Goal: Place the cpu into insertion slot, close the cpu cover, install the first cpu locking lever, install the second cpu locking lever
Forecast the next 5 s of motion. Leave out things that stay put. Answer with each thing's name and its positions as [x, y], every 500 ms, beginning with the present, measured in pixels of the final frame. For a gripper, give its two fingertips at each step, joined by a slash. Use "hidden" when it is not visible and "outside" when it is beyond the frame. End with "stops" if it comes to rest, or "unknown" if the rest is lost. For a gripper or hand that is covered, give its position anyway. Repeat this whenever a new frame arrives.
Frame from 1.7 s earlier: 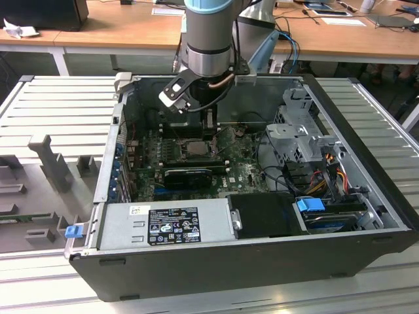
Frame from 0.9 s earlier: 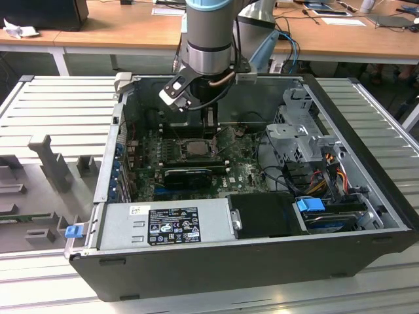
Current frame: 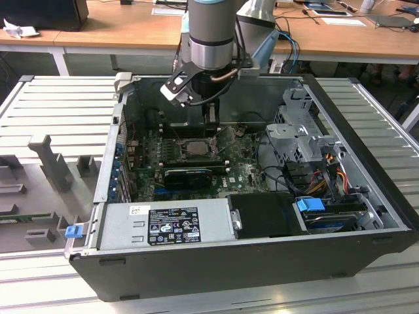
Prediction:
gripper: [210, 136]/[210, 136] [212, 134]/[212, 133] [219, 133]/[219, 133] [223, 131]/[223, 131] [228, 131]/[228, 130] [236, 131]/[236, 130] [241, 132]/[241, 131] [242, 133]/[242, 133] [242, 136]/[242, 136] [241, 137]/[241, 137] [237, 137]/[237, 137]

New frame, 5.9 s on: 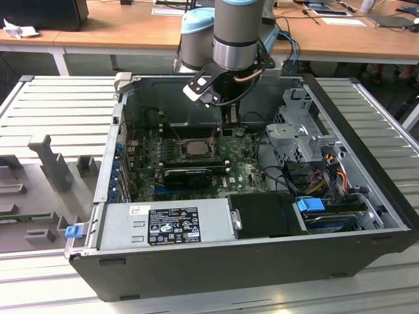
metal CPU socket cover: [214, 139] [212, 138] [204, 143] [198, 147] stops
gripper: [226, 136]/[226, 136] [222, 136]/[222, 136] [218, 137]/[218, 137] [214, 138]/[214, 138] [209, 142]/[209, 141] [204, 142]/[204, 142] [202, 142]/[202, 142] [200, 142]/[200, 142] stops

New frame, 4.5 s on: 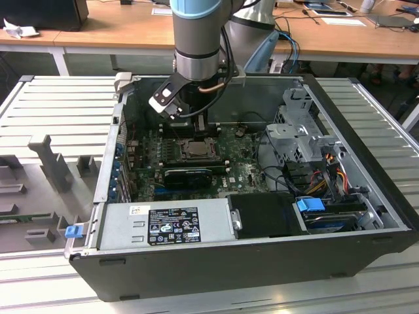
gripper: [199, 141]/[199, 141] [199, 139]/[199, 139] [199, 131]/[199, 131] [199, 126]/[199, 126] [199, 126]/[199, 126] [198, 126]/[198, 126] [198, 126]/[197, 126] stops

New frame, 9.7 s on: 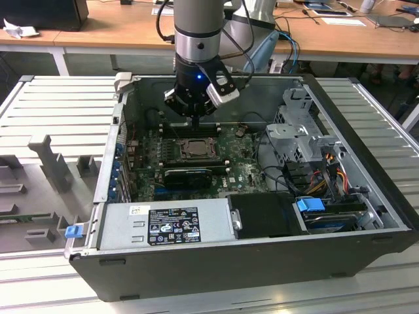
gripper: [194, 129]/[194, 129] [187, 129]/[186, 129] [179, 130]/[179, 130] [169, 130]/[169, 130] [165, 130]/[165, 130] [162, 130]/[162, 130] [162, 129]/[162, 129] [162, 127]/[162, 127] [162, 125]/[162, 125] stops

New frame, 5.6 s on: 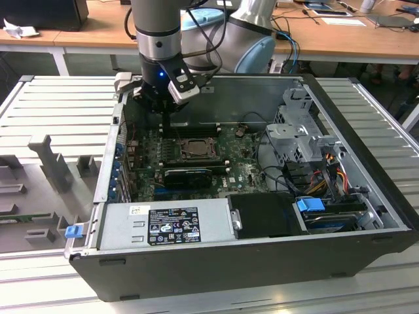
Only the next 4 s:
thin metal CPU locking lever: [177, 130] [182, 131] [188, 132] [194, 133] stops
gripper: [168, 125]/[167, 125] [171, 125]/[171, 125] [177, 125]/[176, 125] [187, 125]/[187, 125] [192, 125]/[192, 125] stops

